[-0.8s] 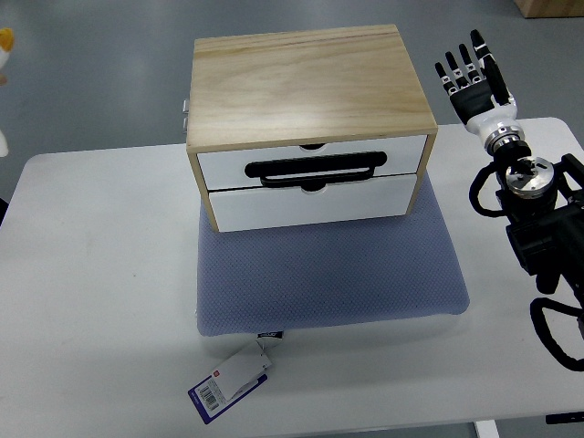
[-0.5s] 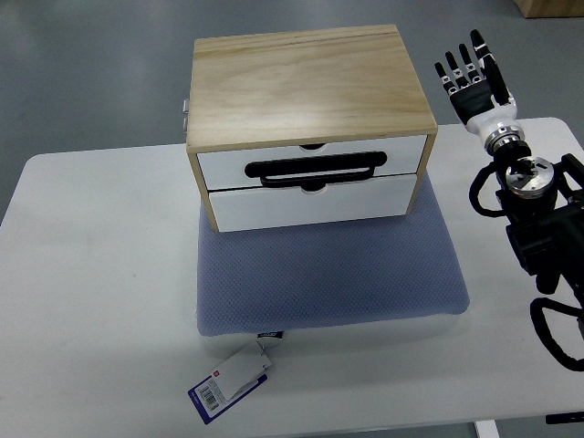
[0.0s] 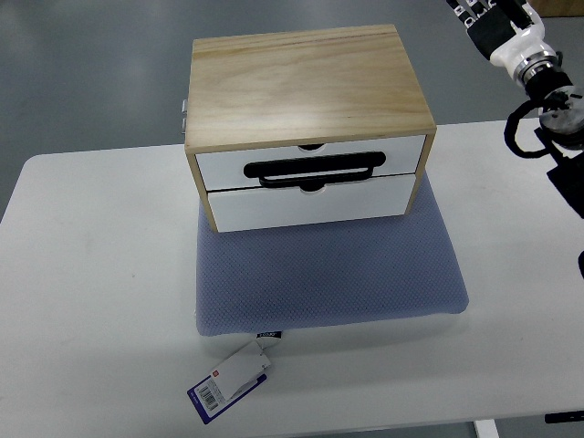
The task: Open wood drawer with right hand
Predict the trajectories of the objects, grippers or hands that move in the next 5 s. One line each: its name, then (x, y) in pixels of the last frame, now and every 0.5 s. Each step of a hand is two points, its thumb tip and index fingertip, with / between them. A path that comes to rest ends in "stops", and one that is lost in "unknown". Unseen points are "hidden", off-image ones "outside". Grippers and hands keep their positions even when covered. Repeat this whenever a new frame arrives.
white-fronted wooden drawer with black handle: (313, 162) (313, 162) (313, 162) (313, 162) (313, 162) (313, 162) (313, 164) (314, 174) (317, 186) (318, 193) (319, 192)
black and white robot hand: outside outside outside (269, 212)/(217, 159) (286, 212)/(245, 161) (310, 219)/(276, 171) (332, 227)/(297, 179) (342, 248)/(300, 202) (352, 270)/(301, 226) (358, 289)/(300, 243) (364, 281)/(305, 237)

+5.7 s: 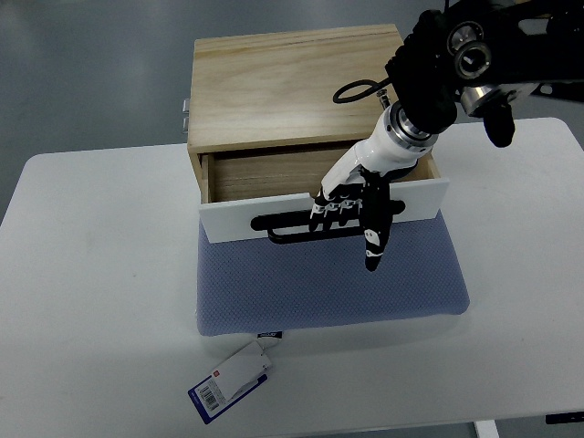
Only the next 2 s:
black and white robot hand: (371, 269)/(312, 229) (358, 171)/(312, 126) (344, 72)/(312, 23) outside (516, 22)/(494, 1)

